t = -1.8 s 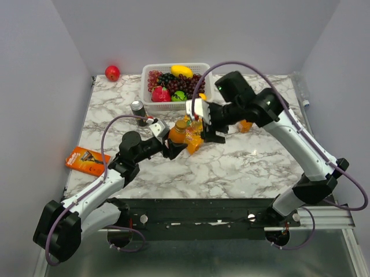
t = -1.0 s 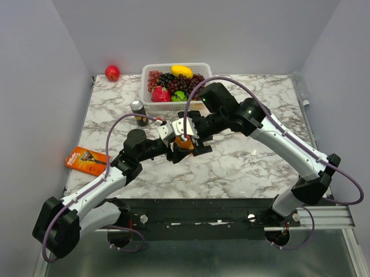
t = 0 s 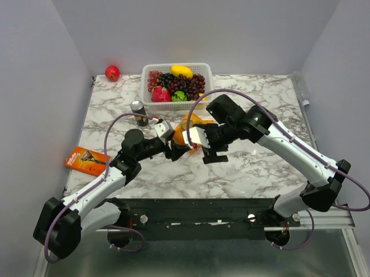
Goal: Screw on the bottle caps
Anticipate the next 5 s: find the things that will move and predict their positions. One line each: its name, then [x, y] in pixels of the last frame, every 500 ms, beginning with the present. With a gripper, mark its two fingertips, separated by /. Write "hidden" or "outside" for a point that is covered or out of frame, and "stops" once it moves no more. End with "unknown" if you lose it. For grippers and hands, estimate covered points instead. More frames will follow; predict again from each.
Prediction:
orange juice bottle: [181, 137] [185, 139] [187, 139] [189, 142] [190, 144] [188, 137] [187, 134] [192, 133] [193, 132] [192, 131] [209, 125]
robot's left gripper: [184, 135]/[191, 147] [184, 137]/[191, 150] [189, 137]/[193, 152] [192, 140]/[195, 155] [192, 141]/[195, 156] [186, 130]/[192, 144] [181, 130]/[190, 142] [191, 133]/[196, 147] [193, 131]/[198, 145] [191, 128]/[198, 141] [180, 133]/[190, 150]
robot's right gripper: [208, 162]/[202, 141] [207, 133]/[205, 111] [208, 153]/[198, 133] [205, 148]/[195, 130] [201, 146]/[196, 138] [190, 131]/[189, 123] [186, 129]/[190, 122] [203, 140]/[200, 121] [194, 133]/[193, 123] [190, 126]/[192, 120] [212, 113]/[215, 106]

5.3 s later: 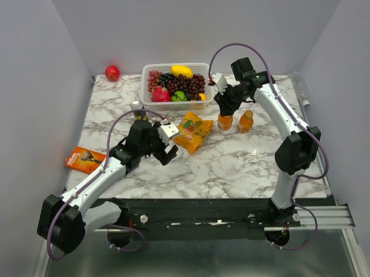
robot's left gripper: [166, 139]/[177, 155] [160, 133]/[172, 148] [159, 134]/[170, 148] [163, 132]/[173, 146] [170, 120]/[180, 135] [172, 108]/[182, 124] [169, 108]/[178, 123] [167, 108]/[177, 123] [168, 108]/[178, 123] [170, 105]/[179, 120] [173, 104]/[182, 118]
robot's right gripper: [222, 114]/[225, 108] [222, 117]/[225, 111] [221, 116]/[225, 110] [221, 118]/[226, 111] [240, 80]/[248, 74] [292, 90]/[300, 87] [309, 102]/[318, 99] [304, 104]/[314, 101] [300, 105]/[310, 100] stops

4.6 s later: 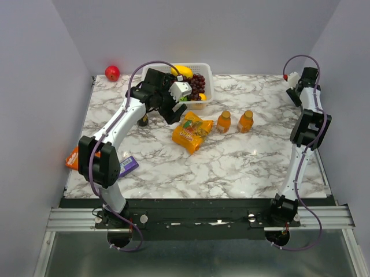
robot's left gripper: [170, 105]/[180, 120] [174, 104]/[183, 118] [177, 102]/[186, 117] [180, 101]/[189, 116] [180, 102]/[189, 116] [180, 102]/[189, 116] [180, 102]/[189, 116] [181, 103]/[190, 117] [184, 104]/[193, 118] [185, 99]/[195, 114] [185, 99]/[194, 114]
robot's right gripper: [299, 105]/[308, 99] [302, 104]/[308, 99] [305, 105]/[310, 100] [305, 105]/[308, 102] [296, 101]/[297, 101] [286, 77]/[292, 71] [288, 92]/[296, 84] [301, 100]/[310, 94] [299, 105]/[308, 99] [300, 107]/[307, 101] [306, 110]/[310, 104]

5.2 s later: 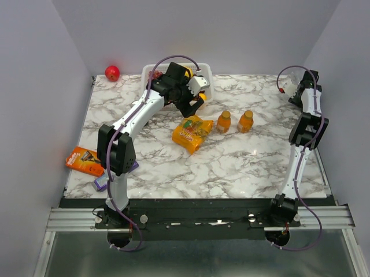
robot's left gripper: [185, 100]/[194, 114] [185, 100]/[195, 114] [185, 100]/[194, 114] [182, 98]/[192, 111] [180, 104]/[190, 117] [183, 107]/[192, 120] [185, 105]/[195, 119] [186, 104]/[196, 118] stops
robot's right gripper: [306, 110]/[310, 104] [305, 110]/[308, 105] [291, 101]/[291, 101] [283, 103]/[296, 97] [276, 110]/[289, 106] [293, 111]/[308, 108] [298, 106]/[310, 103] [302, 106]/[311, 102] [305, 107]/[310, 105] [306, 115]/[306, 115] [298, 97]/[303, 95]

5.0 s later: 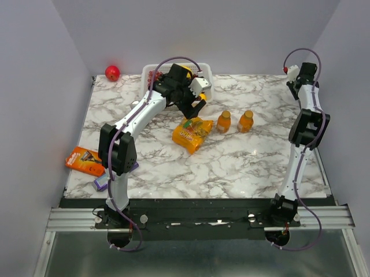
clear plastic bottle: hidden hidden hidden hidden [301, 93] hidden [301, 93] [300, 93] [300, 91] [278, 88] [239, 106]
robot's left gripper: [187, 102]/[197, 116] [189, 101]/[198, 115] [192, 96]/[201, 111] [192, 90]/[201, 105] [192, 89]/[202, 104] [190, 94]/[200, 108] [190, 91]/[200, 105] [191, 88]/[201, 102] [191, 88]/[201, 102] [195, 83]/[204, 99] [205, 88]/[215, 98]
robot's right gripper: [298, 97]/[303, 95] [302, 103]/[310, 98] [302, 104]/[309, 98] [297, 105]/[301, 101] [282, 101]/[296, 95] [292, 91]/[307, 83] [299, 94]/[311, 88] [299, 95]/[306, 91] [298, 96]/[304, 92] [281, 101]/[285, 96] [257, 115]/[258, 108]

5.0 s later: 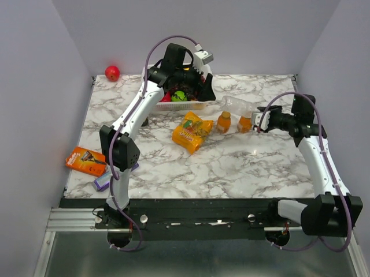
clear plastic bottle: [239, 106] [231, 122] [225, 125] [224, 125] [214, 115] [213, 112] [217, 110] [220, 112] [229, 122] [232, 132] [233, 135]
robot's left gripper: [205, 88]/[215, 98] [216, 97]/[222, 103] [221, 117]/[227, 119] [225, 129]/[226, 128] [215, 107]/[216, 108] [207, 113]/[210, 118] [216, 112]/[219, 117] [217, 109]/[224, 121] [181, 123]/[191, 139] [173, 120]/[185, 135] [172, 121]/[184, 135]
robot's right gripper: [257, 115]/[258, 108] [248, 124]/[248, 118] [241, 125]/[241, 118] [239, 121]/[238, 117] [256, 109]/[261, 88] [235, 95]/[244, 86] [230, 90]/[235, 84] [229, 87]/[231, 85] [230, 110]/[232, 105] [230, 122]/[233, 117] [230, 123]/[232, 118]

